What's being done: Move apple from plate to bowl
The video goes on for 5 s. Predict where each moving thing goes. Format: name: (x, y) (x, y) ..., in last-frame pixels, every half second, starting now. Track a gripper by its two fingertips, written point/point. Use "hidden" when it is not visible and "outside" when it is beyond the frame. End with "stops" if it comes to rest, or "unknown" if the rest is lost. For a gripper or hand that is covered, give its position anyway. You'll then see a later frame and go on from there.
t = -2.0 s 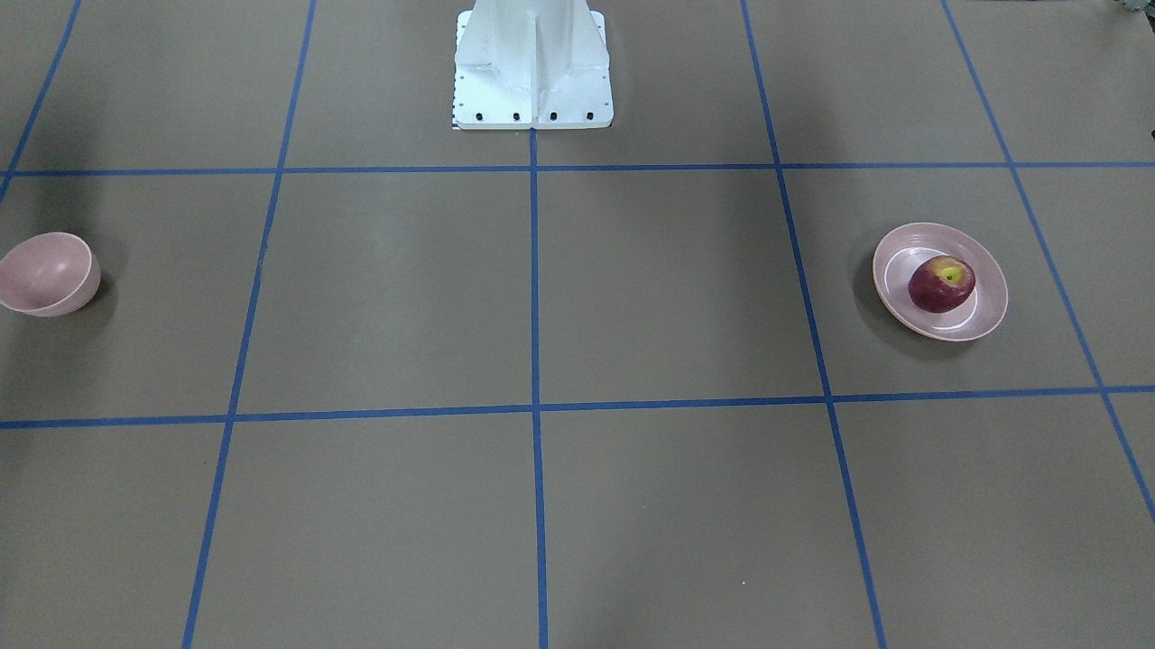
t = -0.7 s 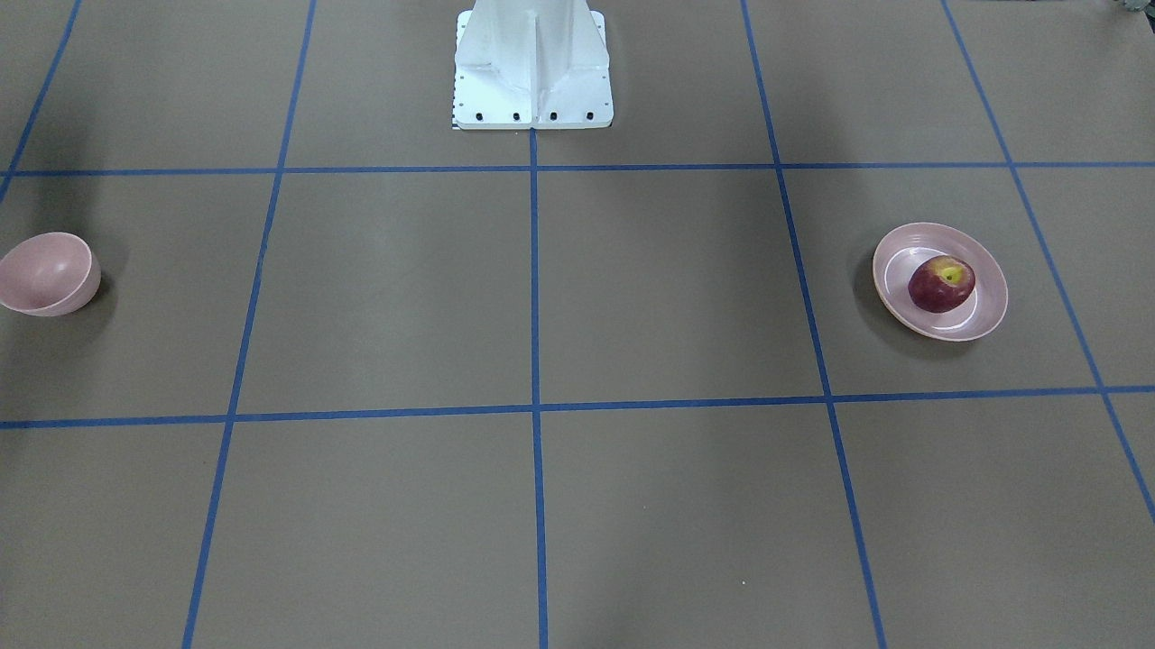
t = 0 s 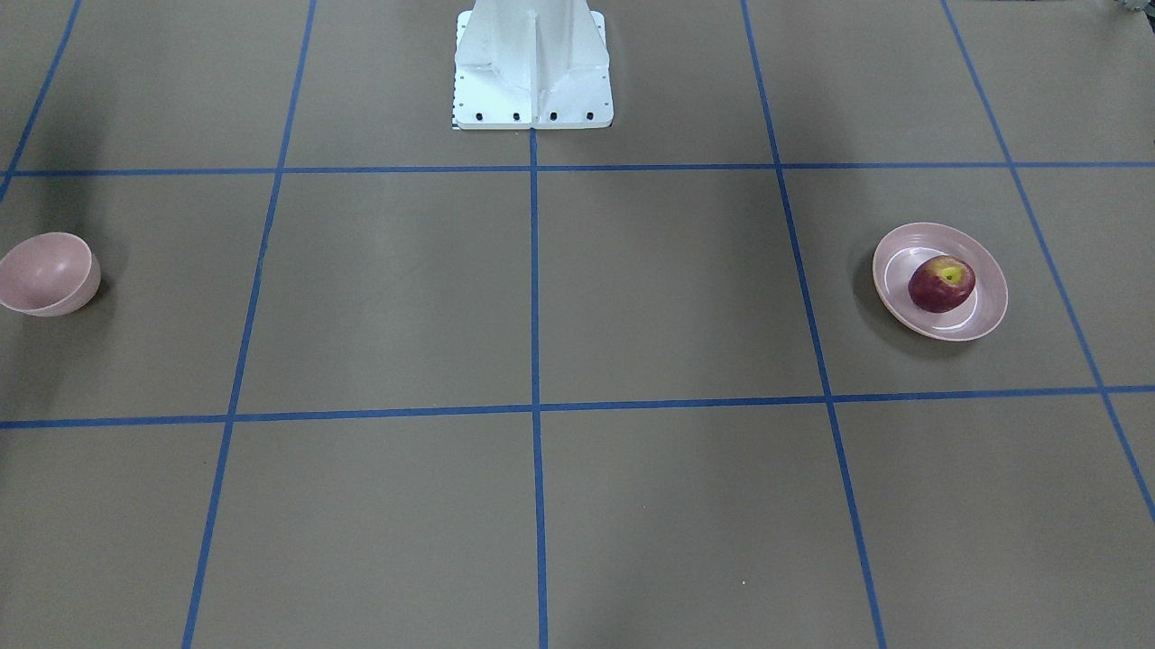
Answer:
small pink bowl: (49, 274) (49, 274) (49, 274) (49, 274) (54, 272) (66, 268) (157, 281) (299, 304) (402, 337) (491, 374) (530, 388)
robot's right gripper: outside (2, 278)/outside (38, 280)/outside (28, 279)/outside (26, 289)/outside (29, 286)/(26, 286) (57, 274)/(54, 274) (231, 306)/(229, 306) (441, 339)/(438, 338) (484, 384)/(482, 383) (497, 377)/(495, 377)

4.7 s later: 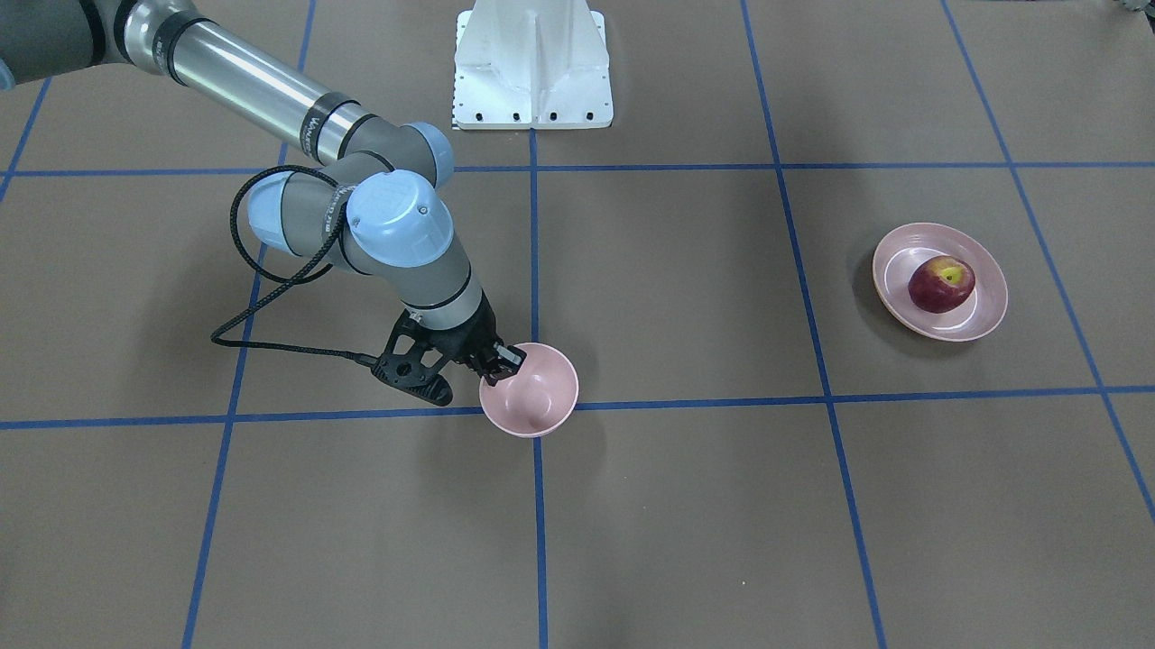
robot's left gripper: outside outside outside outside (1108, 216)/(1044, 216) (1016, 243)/(952, 239) (996, 267)/(933, 263) (995, 271)/(933, 268) (986, 276)/(925, 273) (979, 279)/(918, 276) (969, 283)/(909, 280)
robot's right gripper: (492, 382)/(489, 381) (498, 377)/(495, 376) (511, 378)/(487, 369) (516, 372)/(459, 348) (350, 330)/(296, 310) (152, 281)/(93, 274) (76, 262)/(10, 259) (66, 256)/outside stops

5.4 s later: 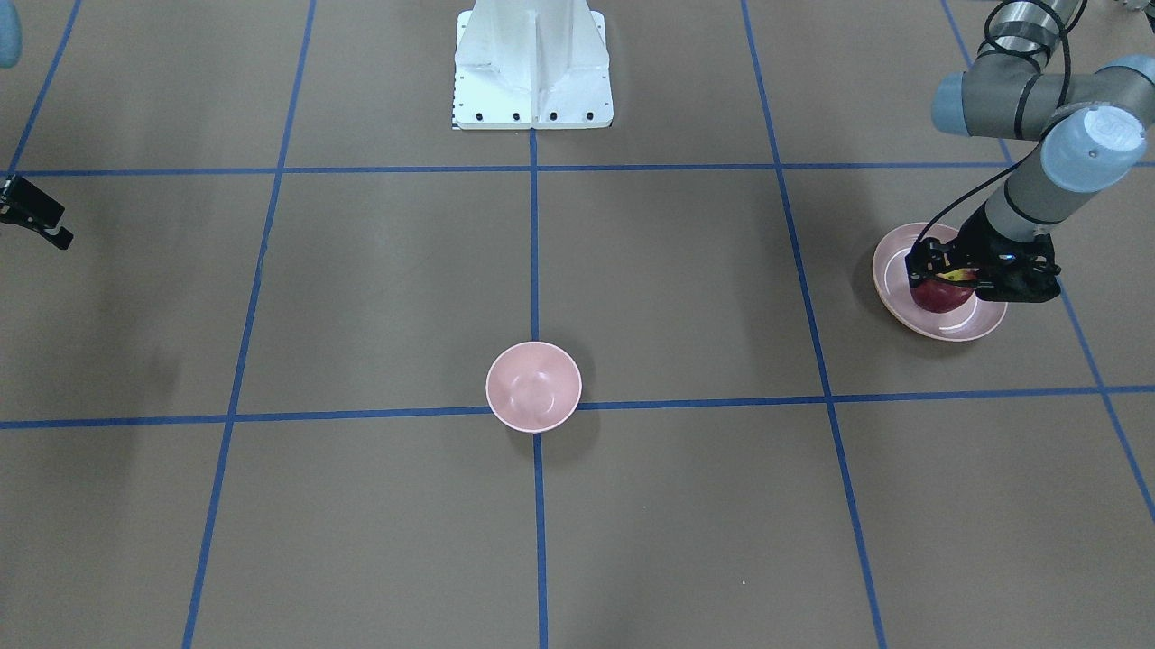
red apple: (942, 283) (921, 277) (899, 271) (842, 278) (703, 314) (565, 351) (541, 364) (533, 374) (527, 383) stops
robot's left gripper: (970, 285)/(911, 283) (958, 279)/(908, 276) (971, 263)/(919, 262) (849, 263)/(794, 265) (685, 301)/(625, 308) (590, 347)/(528, 357) (564, 371)/(505, 382) (557, 369)/(500, 379) (558, 377)/(501, 386) (558, 375)/(495, 385) (553, 368)/(485, 377)
robot's right gripper: (63, 250)/outside (65, 251)/outside (62, 254)/outside (22, 256)/outside outside outside stops

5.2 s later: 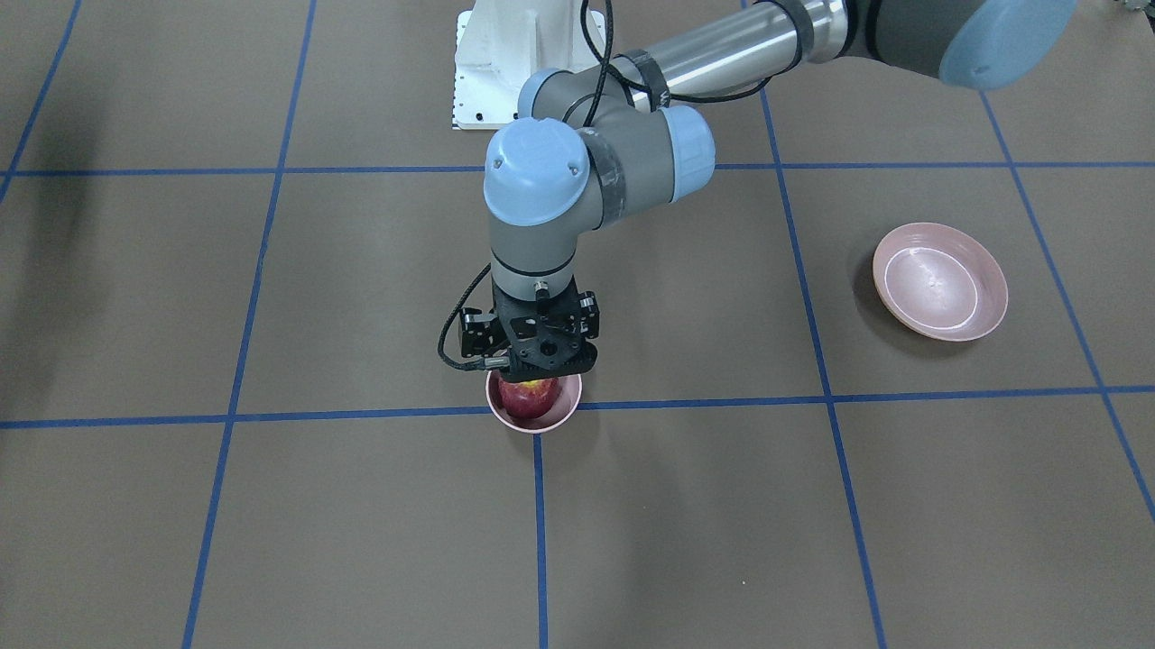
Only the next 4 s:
robot's left gripper: (567, 352)/(496, 362) (724, 310)/(650, 313) (985, 273)/(909, 264) (1127, 223)/(1052, 215) outside/(1093, 202) outside/(1112, 201) outside/(1142, 195) outside/(1146, 186) outside/(1149, 167)

